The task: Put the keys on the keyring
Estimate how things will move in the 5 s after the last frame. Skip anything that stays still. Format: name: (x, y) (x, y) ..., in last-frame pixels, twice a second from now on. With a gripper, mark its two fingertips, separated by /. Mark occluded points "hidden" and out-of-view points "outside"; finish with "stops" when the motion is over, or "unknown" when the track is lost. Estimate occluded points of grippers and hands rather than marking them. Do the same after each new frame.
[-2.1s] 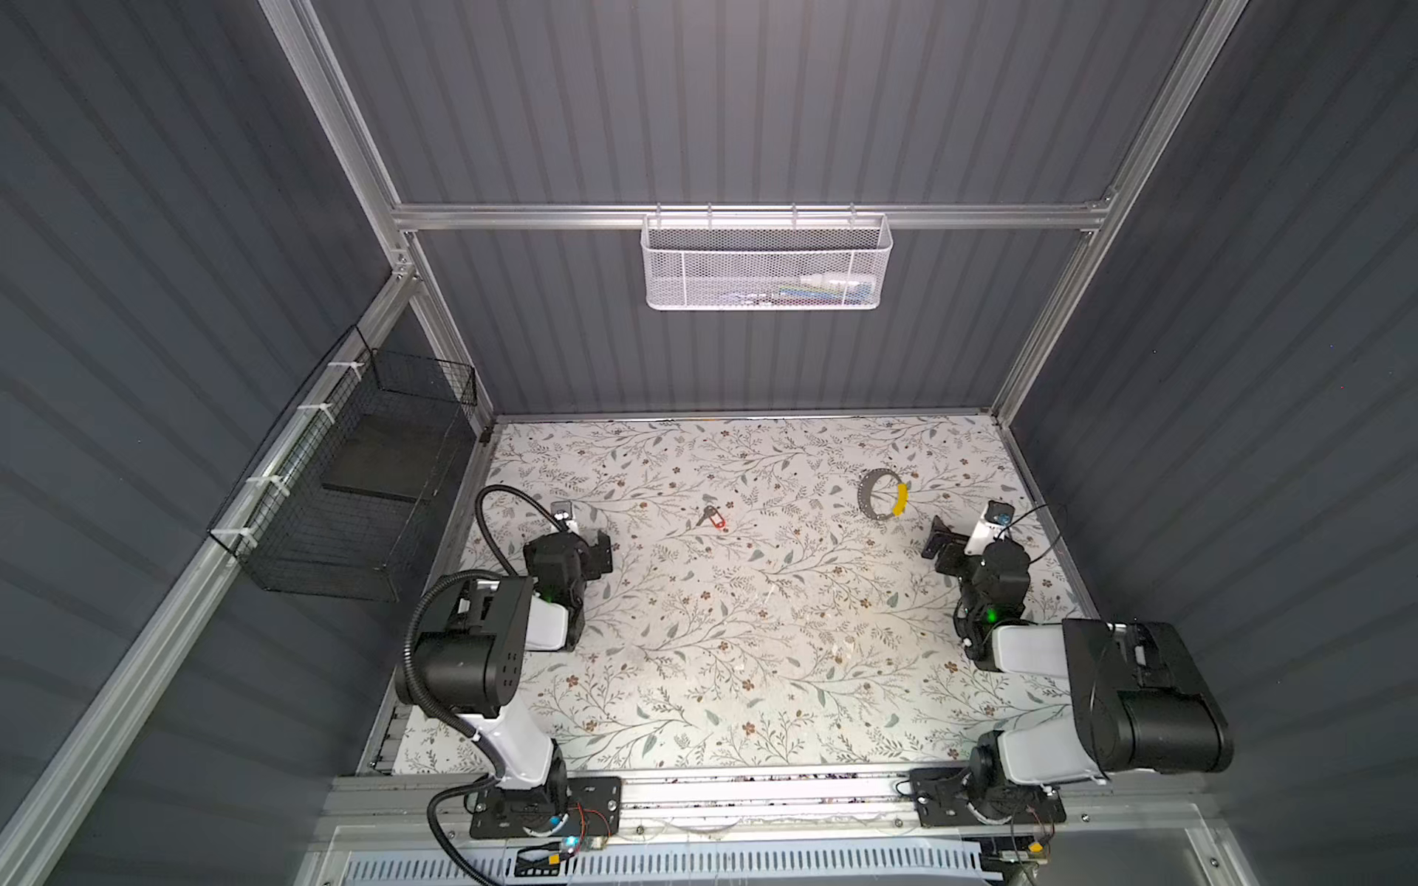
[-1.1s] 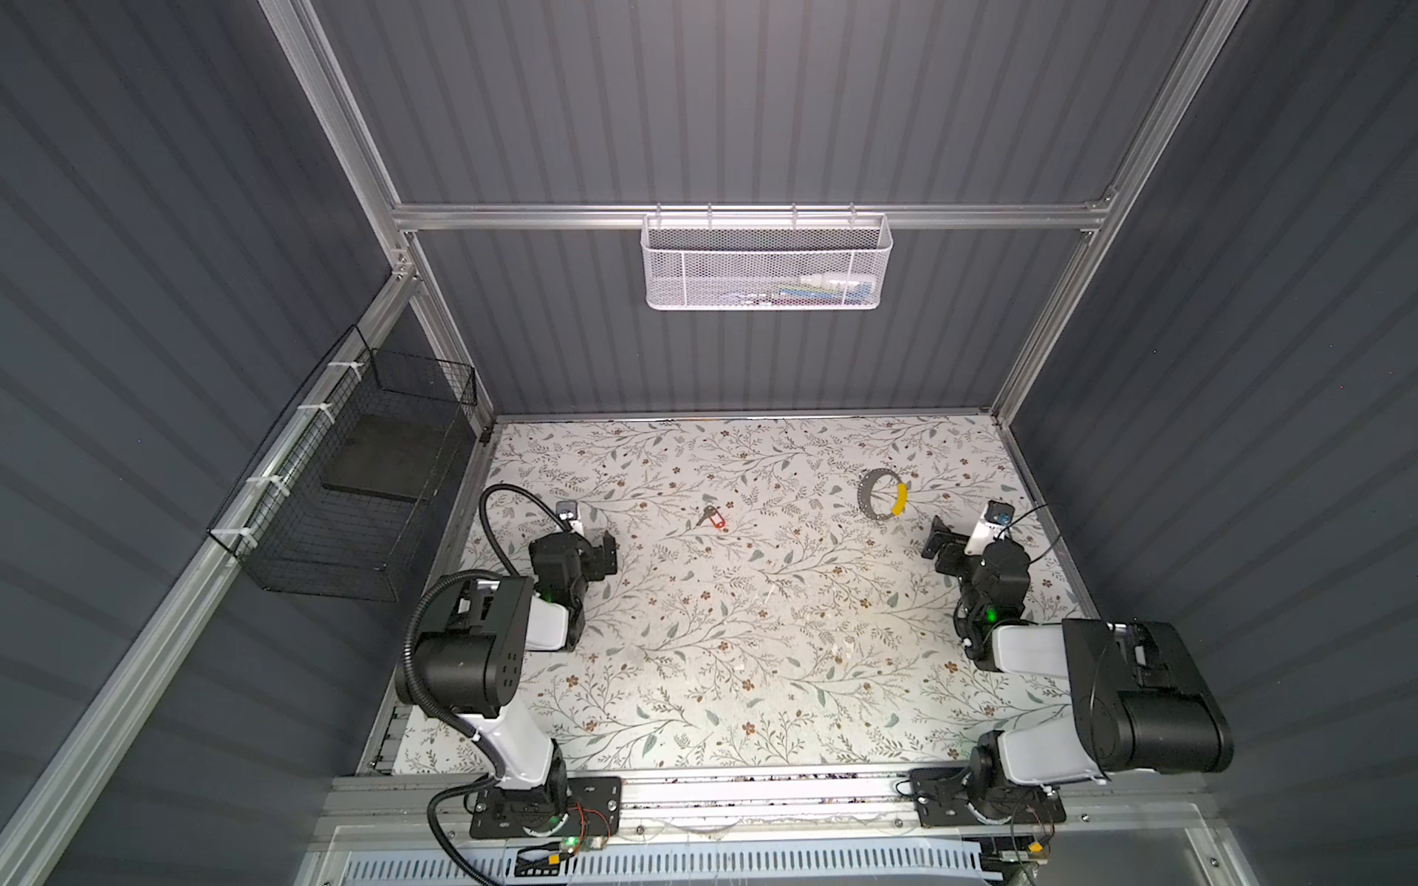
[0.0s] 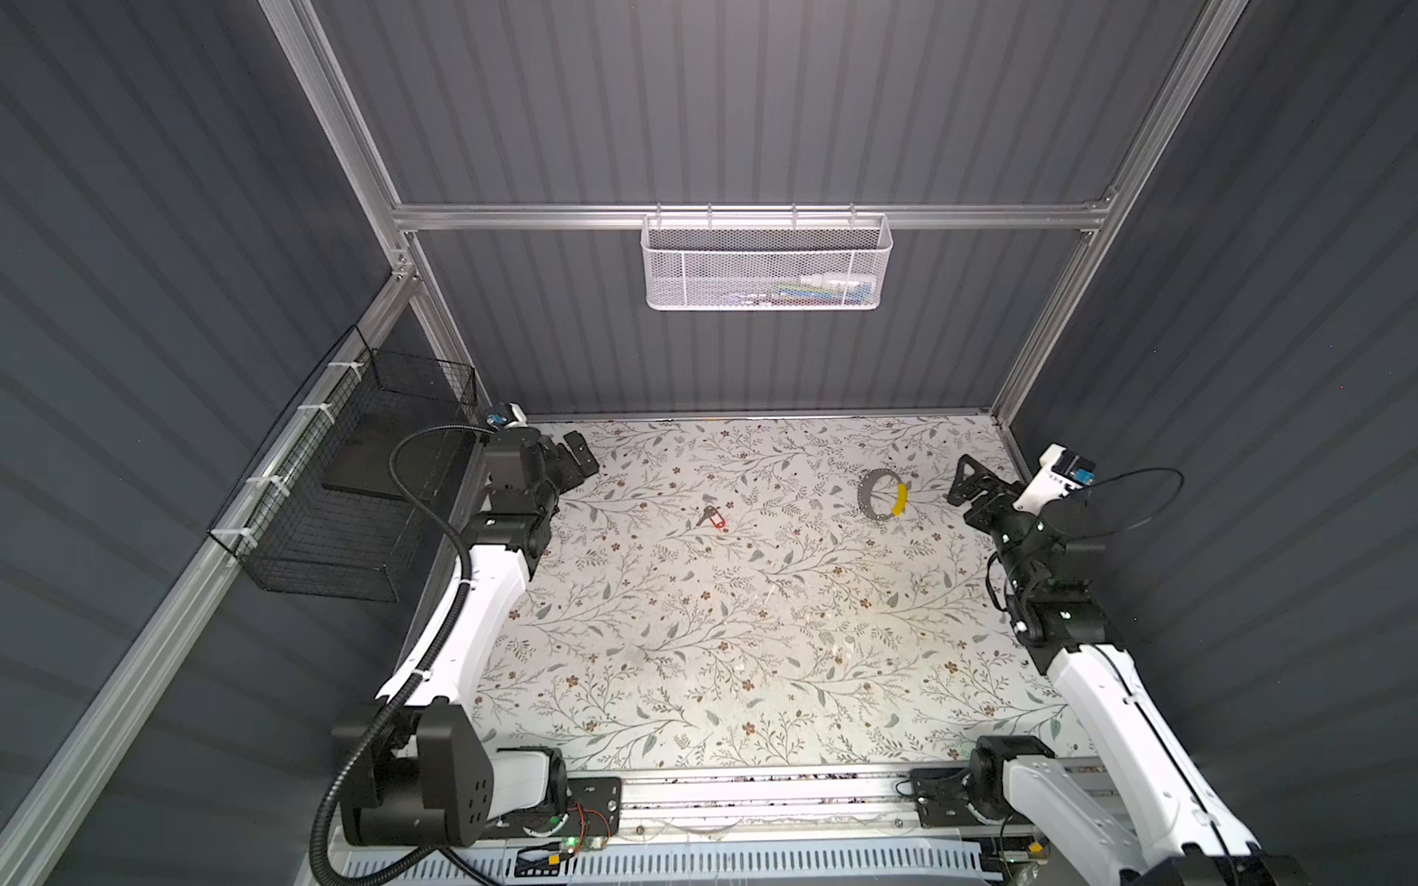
large metal keyring with yellow tag: (882, 494) (882, 494) (882, 494) (882, 494) (882, 494) (880, 494) (864, 499) (837, 507) (820, 501) (791, 516) (798, 521)
robot's left gripper: (529, 464)/(581, 438) (594, 513)/(639, 492) (621, 521)/(666, 505) (622, 522)/(666, 506) (623, 524)/(667, 508) (622, 525)/(667, 510) (617, 524)/(663, 510) (624, 482)/(669, 471) (688, 469)/(717, 476) (764, 496)/(778, 506) (783, 494)/(791, 501)
robot's right gripper: (965, 459)/(1014, 483) (900, 509)/(926, 524) (882, 515)/(897, 524) (879, 511)/(890, 518) (876, 512)/(884, 517) (877, 519)/(880, 521) (880, 520)/(880, 520) (862, 480)/(863, 480) (832, 484)/(832, 484) (807, 486)/(808, 486) (804, 496)/(804, 496)

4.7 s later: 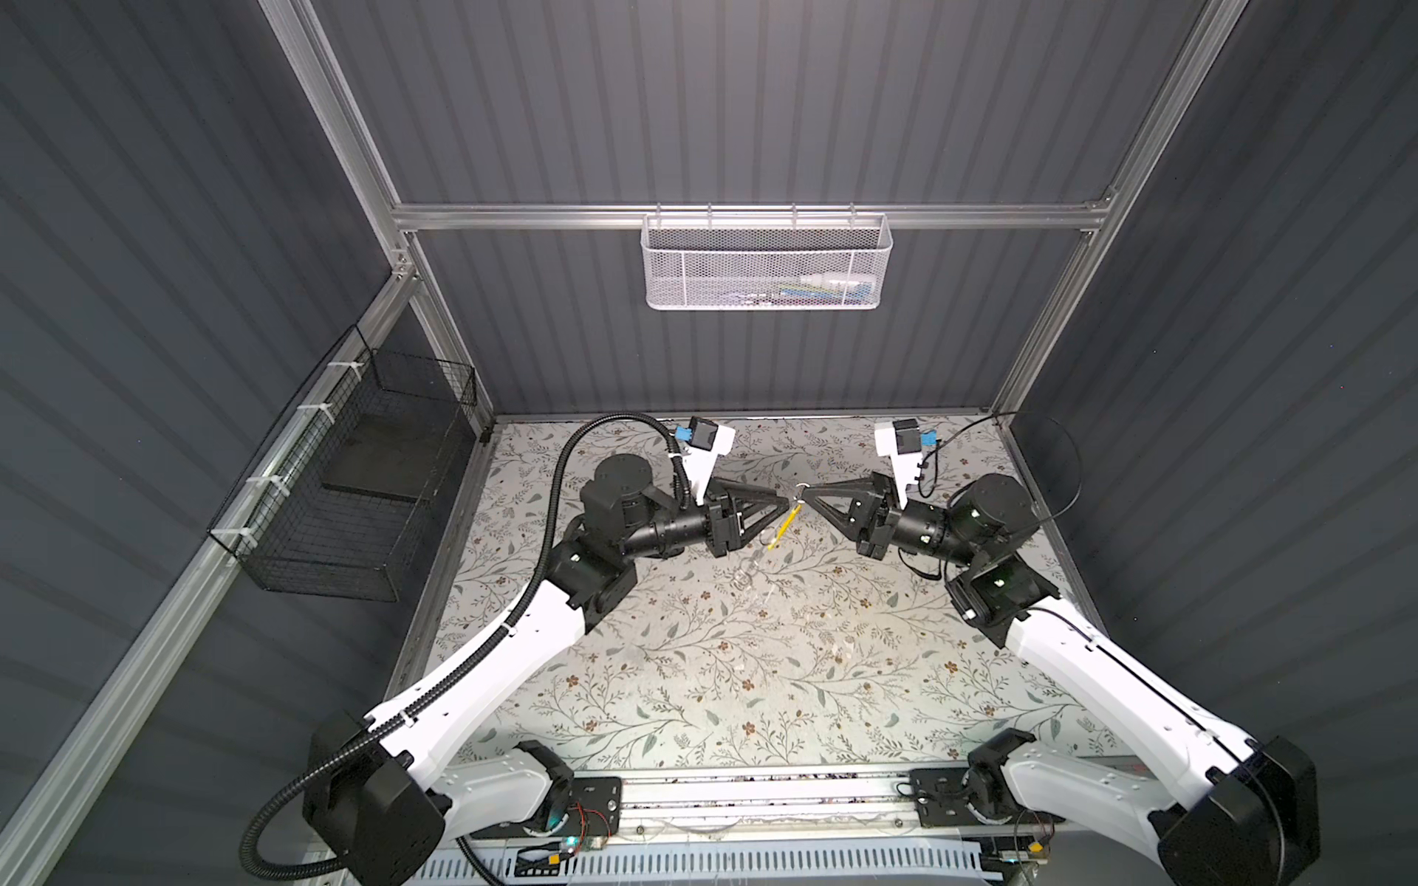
large metal keyring with yellow tag: (793, 521) (802, 522) (808, 524) (804, 532) (796, 534) (783, 546) (787, 552) (793, 554) (796, 553) (800, 542) (799, 532)
robot's left gripper: (775, 494)/(786, 503) (788, 494)/(795, 501) (793, 492)/(796, 495) (797, 495)/(797, 496) (791, 507)/(792, 508) (795, 516)/(796, 517) (795, 528)/(796, 529) (795, 528)/(796, 530) (797, 517)/(800, 521) (780, 496)/(787, 502) (794, 490)/(800, 495)
robot's right gripper: (804, 492)/(804, 492) (804, 496)/(804, 496) (801, 499)/(801, 499) (801, 498)/(801, 498) (812, 508)/(815, 499) (804, 519)/(807, 511) (800, 529)/(802, 523) (798, 530)/(799, 526) (803, 524)/(803, 524) (810, 503)/(810, 503) (812, 498)/(812, 498)

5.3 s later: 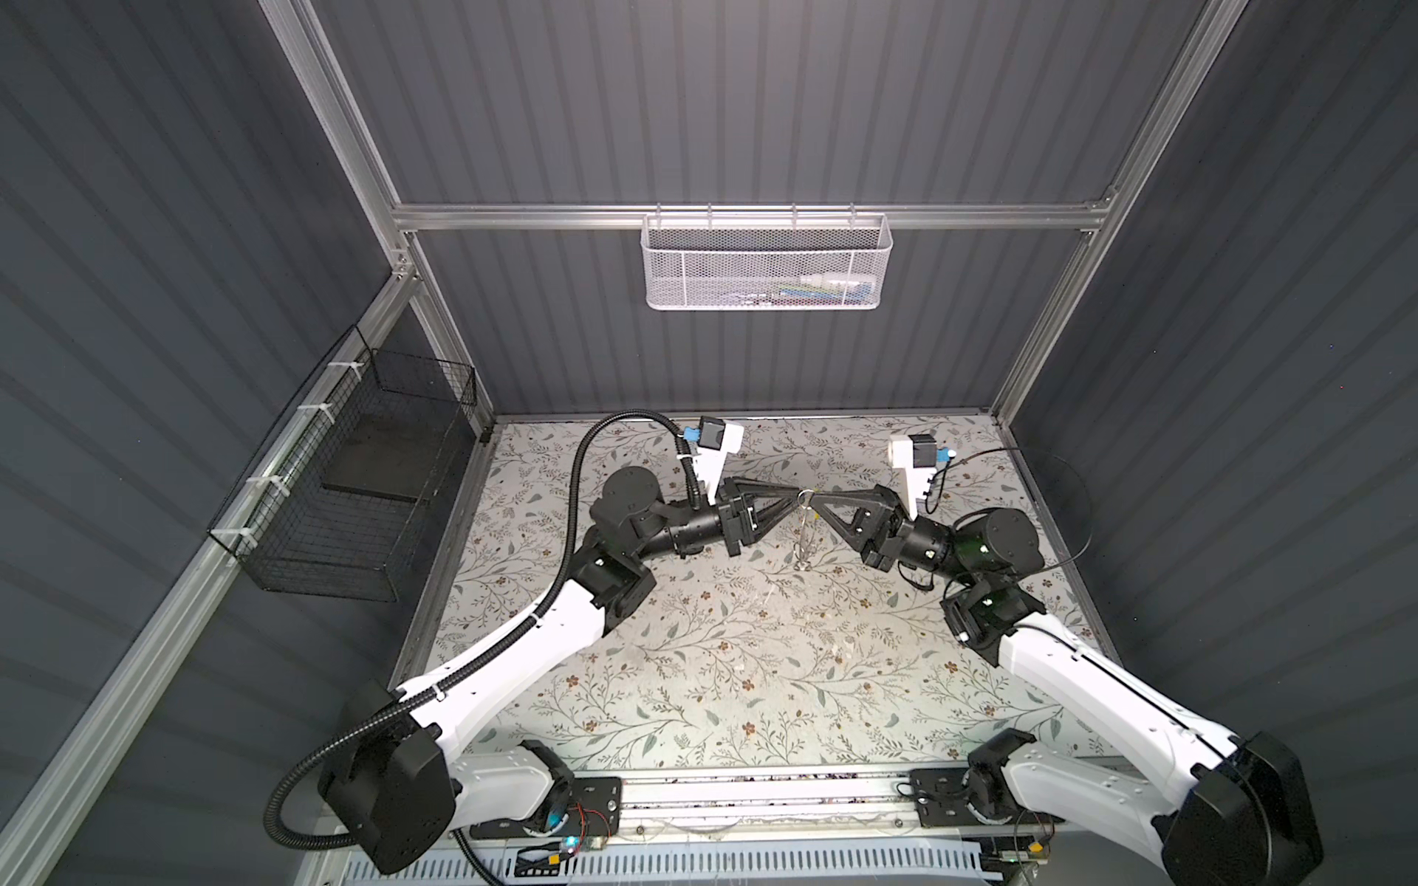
large metal keyring with yellow tag: (804, 532) (809, 529) (804, 532) (807, 530) (802, 534) (799, 550) (794, 569) (795, 569) (790, 566) (797, 563) (791, 553)
robot's left gripper: (799, 492)/(803, 497) (795, 490)/(798, 494) (805, 499)/(807, 503) (807, 498)/(807, 499) (806, 508)/(807, 508) (798, 519)/(799, 520) (792, 537)/(793, 538) (793, 538)/(794, 539) (793, 538)/(794, 538) (773, 518)/(787, 531) (786, 514)/(795, 522)
robot's right gripper: (811, 499)/(811, 499) (816, 495)/(816, 495) (815, 495)/(815, 495) (815, 496)/(815, 496) (820, 512)/(822, 504) (828, 516)/(836, 505) (802, 534)/(810, 523) (797, 537)/(803, 529) (802, 532)/(802, 532) (802, 535)/(802, 535) (806, 517)/(806, 517)

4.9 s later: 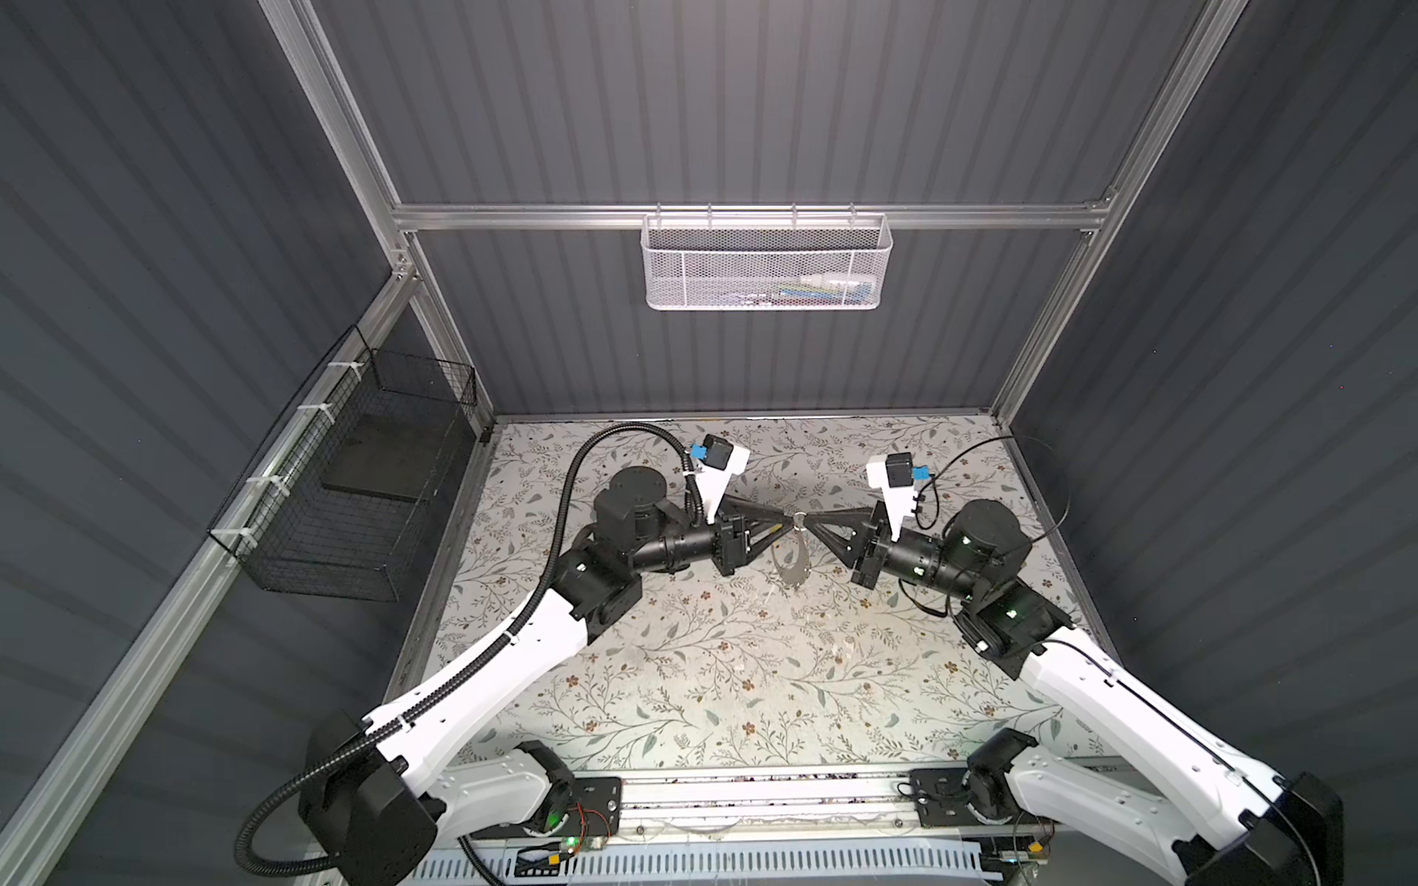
large metal keyring with yellow tag: (791, 554) (793, 552) (793, 553) (792, 555) (788, 555) (774, 551) (751, 542) (720, 532) (694, 532) stops
robot's left gripper: (784, 515)/(792, 523) (798, 521)/(803, 526) (799, 523)/(801, 525) (799, 523)/(800, 524) (790, 523)/(791, 524) (776, 521)/(778, 522) (758, 514)/(759, 515) (712, 498)/(714, 498) (685, 503)/(686, 504) stops
robot's right gripper: (806, 519)/(806, 519) (803, 518)/(803, 518) (803, 519)/(803, 519) (804, 518)/(804, 518) (826, 521)/(839, 506) (824, 519)/(839, 505) (803, 529)/(827, 509) (762, 507)/(794, 506) (695, 505)/(724, 516) stops

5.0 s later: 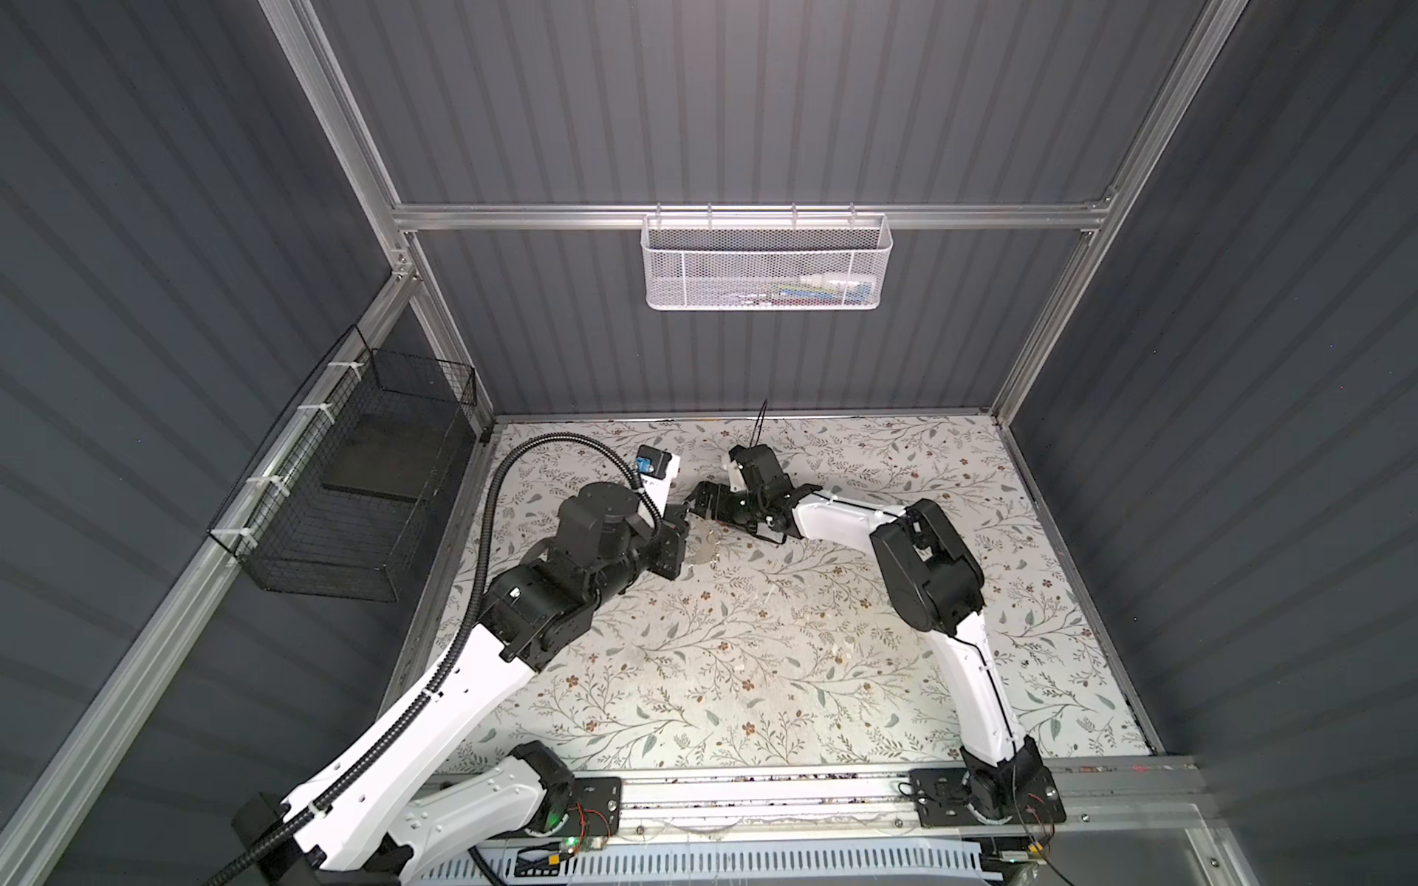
large metal keyring with yellow tag: (696, 538) (701, 540) (710, 550) (706, 565) stops
key with red tag: (713, 518) hidden hidden (832, 637) (831, 636) (831, 633) (827, 624) (807, 592) (822, 631) stops
robot's left gripper: (683, 510)/(685, 510) (687, 512)/(688, 512) (702, 522)/(704, 523) (700, 534)/(701, 535) stops
robot's right gripper: (683, 506)/(719, 516) (734, 562)/(773, 572) (772, 619)/(817, 625) (793, 604)/(830, 600) (816, 624)/(831, 620) (817, 620)/(828, 618) (821, 613)/(821, 612) (815, 584)/(815, 584) (829, 643)/(829, 643) (816, 636)/(835, 633) (822, 616)/(835, 616)

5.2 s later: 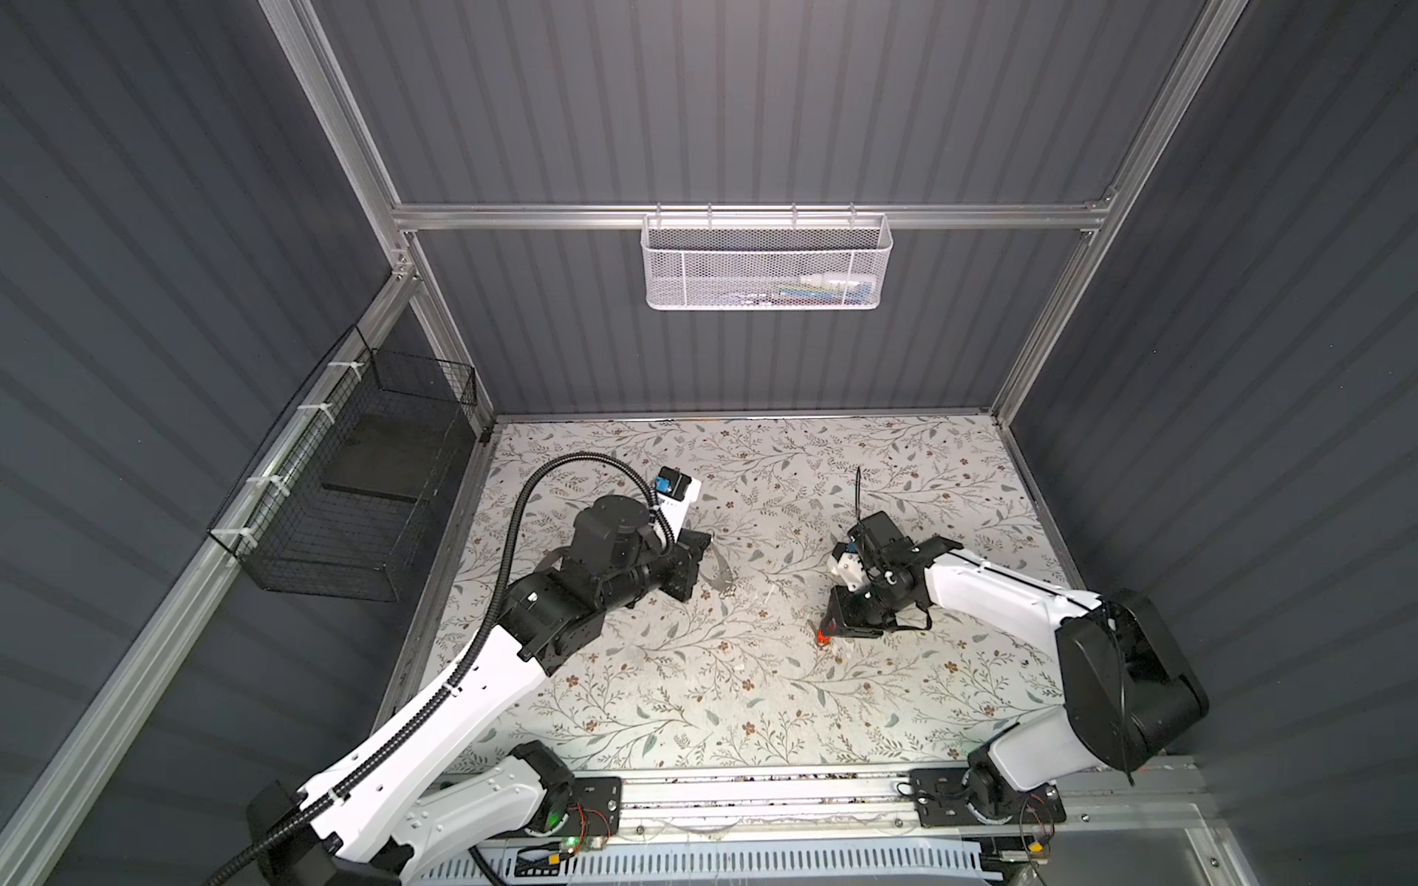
large metal keyring with yellow tag: (713, 565) (711, 562) (712, 561) (713, 563) (713, 563) (713, 563) (711, 563) (712, 563) (717, 565) (740, 578) (767, 587)
key with red tag: (824, 638) (823, 633) (820, 633) (820, 633) (820, 633) (819, 633) (818, 631) (818, 631) hidden hidden (778, 556)
robot's left gripper: (708, 539)/(709, 539) (708, 539)/(710, 540) (709, 539)/(710, 540) (709, 539)/(710, 540) (709, 539)/(710, 540) (709, 539)/(710, 540) (709, 539)/(710, 540) (709, 540)/(711, 540) (712, 537)/(713, 538) (739, 549)/(740, 550) (757, 557)/(758, 558)
robot's right gripper: (824, 632)/(836, 633) (821, 639)/(831, 641) (821, 642)/(828, 644) (821, 640)/(829, 641) (822, 648)/(830, 650) (816, 647)/(823, 649) (817, 646)/(821, 647) (822, 633)/(822, 633) (825, 596)/(825, 596) (803, 550)/(803, 550) (782, 547)/(782, 547)

